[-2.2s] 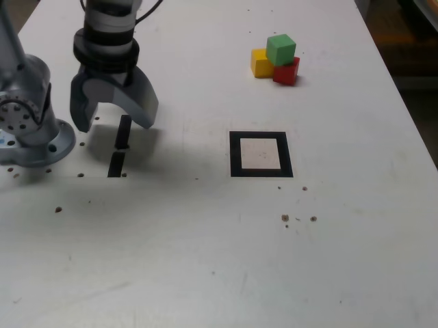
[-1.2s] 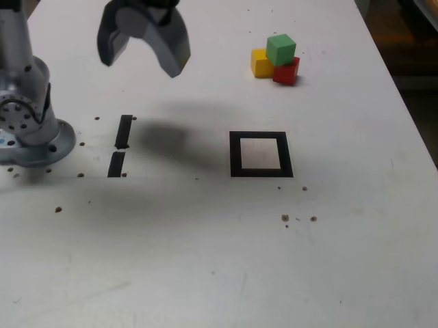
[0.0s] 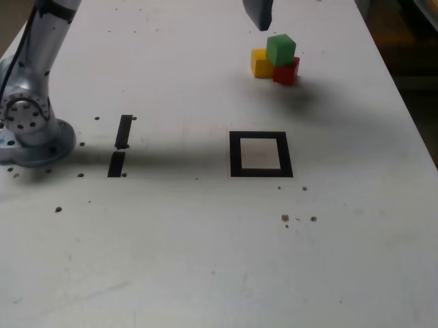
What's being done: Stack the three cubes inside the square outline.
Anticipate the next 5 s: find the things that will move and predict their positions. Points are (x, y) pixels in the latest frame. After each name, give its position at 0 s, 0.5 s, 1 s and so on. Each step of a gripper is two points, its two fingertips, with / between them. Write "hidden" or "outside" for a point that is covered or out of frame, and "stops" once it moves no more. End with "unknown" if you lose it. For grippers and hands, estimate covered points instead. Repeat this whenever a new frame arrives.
green cube: (281, 50) (281, 50) (281, 50) (281, 50) (285, 33) (296, 72) (300, 97) (299, 101) stops
gripper: (314, 14)/(265, 22) (295, 44)/(253, 47) (295, 58)/(260, 60) (284, 61)/(270, 62) (279, 61)/(274, 61) (299, 86)/(293, 86) (297, 112)/(292, 112) (324, 119)/(285, 115) (333, 83)/(281, 77) (320, 38)/(269, 21) (293, 39)/(258, 3)

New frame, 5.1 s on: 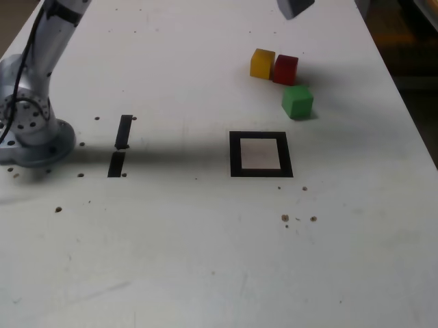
red cube: (286, 70) (286, 70) (286, 70) (286, 70) (286, 70) (286, 71) (295, 50) (304, 29) (251, 39) (237, 78) (257, 107)
gripper: (296, 29)/outside (289, 55)/(280, 15) (286, 68)/(292, 30) (289, 82)/(295, 45) (286, 92)/(292, 55) (301, 95)/(304, 76) (290, 91)/(294, 72) (322, 33)/(322, 29) (274, 40)/(269, 33) (247, 89)/(239, 83) (255, 110)/(245, 107)

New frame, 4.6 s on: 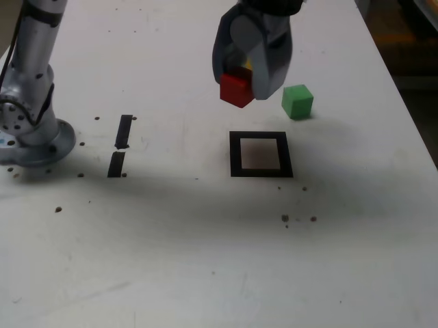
red cube: (237, 87) (260, 111) (269, 129) (268, 132) (268, 138) (265, 140) (261, 141) stops
gripper: (246, 93)/(237, 87) (258, 113)/(247, 110) (257, 130)/(249, 131) (253, 133)/(246, 135) (257, 141)/(248, 142) (252, 138)/(239, 137) (258, 143)/(243, 142) (285, 138)/(236, 137) (275, 113)/(220, 112) (261, 39)/(207, 35) (274, 58)/(228, 42)

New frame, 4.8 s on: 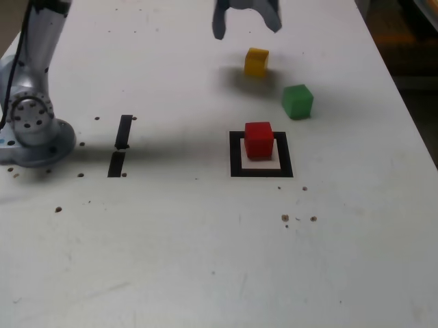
yellow cube: (257, 63) (256, 63) (255, 63) (254, 57) (249, 59) (254, 98) (258, 116) (259, 120) stops
gripper: (271, 45)/(223, 33) (276, 74)/(232, 58) (261, 77)/(240, 70) (258, 67)/(250, 65) (242, 67)/(232, 65) (252, 113)/(241, 111) (252, 128)/(241, 126) (266, 133)/(244, 131) (280, 135)/(248, 130) (301, 129)/(242, 120) (316, 57)/(254, 53)

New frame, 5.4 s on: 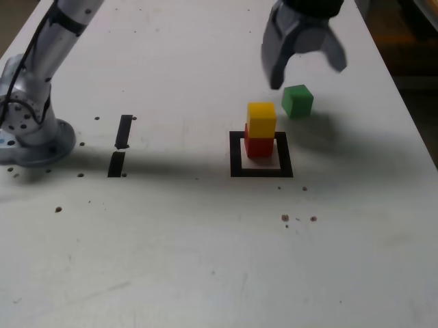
green cube: (298, 102) (298, 102) (296, 102) (291, 89) (284, 51) (262, 81) (258, 88) (261, 90) (261, 94) (263, 97) (265, 97)
gripper: (332, 84)/(280, 80) (317, 109)/(272, 103) (295, 112)/(273, 110) (287, 108)/(277, 107) (289, 49)/(278, 49) (258, 101)/(247, 99) (250, 102)/(239, 100) (257, 102)/(244, 100) (263, 106)/(247, 103) (274, 113)/(246, 109) (305, 115)/(247, 106)

